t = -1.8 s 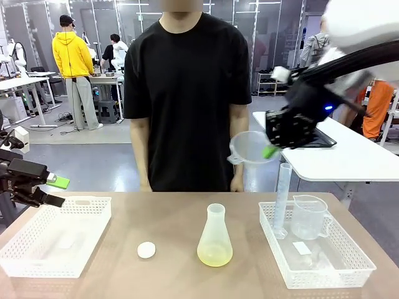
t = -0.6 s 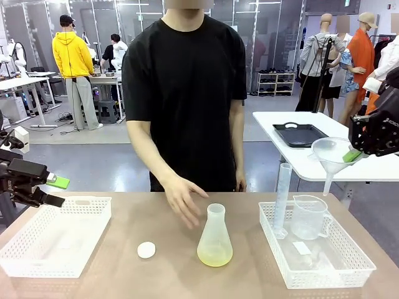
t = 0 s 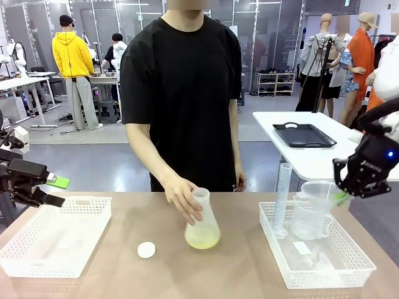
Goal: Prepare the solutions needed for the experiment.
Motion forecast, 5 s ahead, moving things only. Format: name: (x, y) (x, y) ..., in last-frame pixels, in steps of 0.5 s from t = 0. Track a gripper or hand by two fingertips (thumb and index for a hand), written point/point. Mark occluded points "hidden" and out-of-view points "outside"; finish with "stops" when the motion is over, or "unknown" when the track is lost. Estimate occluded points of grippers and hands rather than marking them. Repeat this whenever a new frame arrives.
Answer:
clear plastic funnel: (320, 202) (313, 226) (309, 237) (312, 248) (314, 255) stops
conical flask with yellow liquid: (202, 221) (194, 202) (198, 184) (197, 184) (191, 183) (182, 181) (181, 181) (182, 181) (181, 181) (178, 194) (176, 223)
white screw cap: (147, 250) (147, 250) (147, 250) (148, 246) (163, 208) (180, 154) (177, 155) (178, 155) (179, 154) (177, 167) (174, 194)
hand on the left: (200, 190)/(202, 209) (188, 171)/(193, 187) (191, 158)/(198, 168) (171, 208)/(168, 219) (168, 202)/(162, 213) (179, 151)/(177, 155) (186, 151)/(177, 152) (196, 147)/(180, 152) (191, 148)/(179, 157) (185, 163)/(176, 173) (185, 189)/(171, 202)
hand on the right: (236, 186)/(236, 191) (227, 178)/(229, 183) (204, 171)/(206, 181) (194, 168)/(202, 176) (186, 164)/(193, 173) (180, 160)/(180, 171) (178, 159)/(176, 169) (180, 158)/(178, 169) (181, 158)/(179, 169) (191, 162)/(191, 171) (213, 173)/(215, 178)
robot's right gripper: (336, 202)/(336, 201) (327, 227)/(326, 226) (321, 235)/(320, 235) (325, 239)/(318, 235) (325, 237)/(317, 232) (325, 234)/(317, 230) (325, 235)/(317, 231) (325, 234)/(317, 230) (309, 215)/(296, 204) (296, 190)/(287, 170) (297, 190)/(294, 166)

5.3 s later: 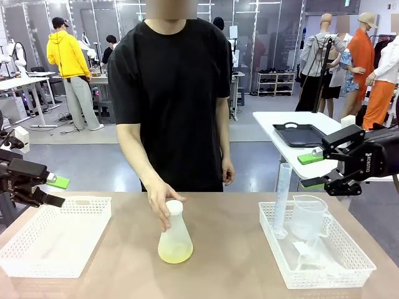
clear plastic funnel: (315, 255) (315, 255) (315, 255) (315, 255) (315, 255) (315, 255) (311, 236) (303, 189) (294, 141) (300, 135) (305, 132)
white perforated basket: (315, 245) (315, 245) (315, 245) (315, 245) (315, 245) (315, 245) (311, 227) (301, 183) (291, 138) (297, 132) (302, 130)
clear graduated cylinder: (282, 201) (282, 201) (282, 201) (282, 201) (282, 201) (282, 201) (280, 187) (277, 151) (273, 115) (284, 113) (291, 113)
clear measuring beaker with handle: (309, 217) (309, 217) (309, 217) (309, 217) (309, 217) (309, 217) (306, 202) (298, 165) (290, 128) (298, 124) (304, 122)
hand on the left: (186, 200)/(169, 216) (168, 179)/(163, 183) (179, 177)/(181, 181) (205, 177)/(208, 182) (242, 188)/(243, 196) (293, 228)/(296, 240) (319, 242)/(327, 256) (306, 190)/(312, 200) (293, 139)/(297, 144) (302, 131)/(304, 137) (309, 128)/(310, 134)
hand on the right: (224, 181)/(226, 185) (218, 172)/(221, 178) (221, 169)/(224, 175) (228, 168)/(227, 173) (242, 167)/(237, 172) (261, 179)/(255, 184) (271, 181)/(268, 186) (274, 150)/(271, 156) (276, 119)/(274, 126) (284, 115)/(285, 120) (288, 113)/(290, 117)
robot's left gripper: (69, 186)/(64, 202) (69, 186)/(64, 202) (69, 186)/(64, 202) (69, 173)/(66, 181) (84, 144)/(83, 147) (82, 144)/(81, 148) (84, 147)/(86, 146) (102, 170)/(119, 155) (97, 181)/(120, 166) (102, 181)/(124, 166) (126, 195)/(150, 179)

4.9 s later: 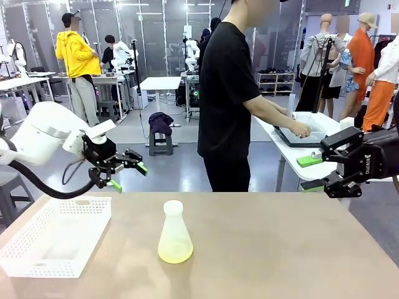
conical flask with yellow liquid: (175, 235) (175, 235) (175, 235) (175, 235) (175, 235) (175, 235) (175, 235) (175, 235) (174, 236) (171, 235) (168, 231)
white screw cap: (173, 207) (173, 207) (173, 207) (173, 207) (173, 207) (173, 207) (173, 207) (173, 207) (172, 208) (168, 206) (165, 202)
white perforated basket: (59, 237) (59, 237) (59, 237) (59, 237) (59, 237) (59, 237) (60, 232) (62, 229) (63, 228) (61, 230) (60, 234)
hand on the left: (308, 128)/(309, 134) (314, 130)/(315, 135) (272, 154)/(272, 159) (283, 152)/(286, 157) (294, 149)/(300, 155) (305, 146)/(314, 153) stops
hand on the right: (290, 113)/(292, 117) (281, 112)/(281, 115) outside outside outside (276, 121)/(280, 123) stops
robot's left gripper: (123, 191)/(146, 175) (137, 206)/(161, 190) (144, 206)/(164, 191) (140, 206)/(162, 192) (148, 216)/(169, 201) (158, 225)/(178, 209) (167, 227)/(187, 211) (171, 232)/(192, 216) (174, 229)/(187, 218) (179, 224)/(182, 222) (176, 225)/(181, 221)

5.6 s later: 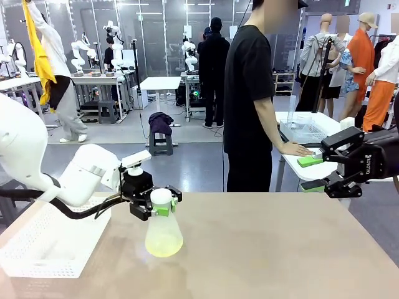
conical flask with yellow liquid: (163, 227) (142, 202) (120, 178) (91, 179) (62, 181) (54, 192) (59, 208) (61, 217) (63, 220) (64, 224) (64, 224)
white screw cap: (161, 196) (137, 172) (113, 148) (81, 151) (49, 154) (40, 165) (46, 181) (50, 190) (53, 194) (56, 197) (56, 197)
robot's left gripper: (173, 216)/(178, 212) (159, 196)/(165, 192) (126, 167)/(132, 163) (80, 150)/(86, 145) (55, 162)/(60, 157) (58, 181)/(63, 176) (62, 194)/(67, 189) (67, 205)/(72, 201) (69, 210)/(75, 205) (60, 216)/(76, 202) (53, 217)/(73, 200)

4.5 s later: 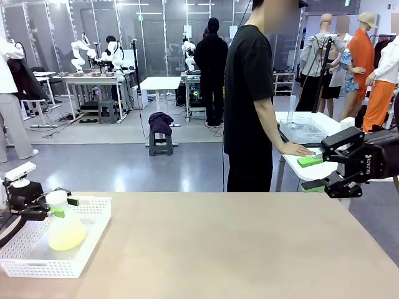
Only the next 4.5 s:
robot's left gripper: (60, 216)/(76, 202) (53, 217)/(73, 200) (53, 217)/(74, 200) (53, 217)/(74, 200) (47, 215)/(67, 198) (20, 196)/(41, 177) (3, 189)/(27, 167) outside/(25, 175) outside/(25, 201) outside/(12, 189)

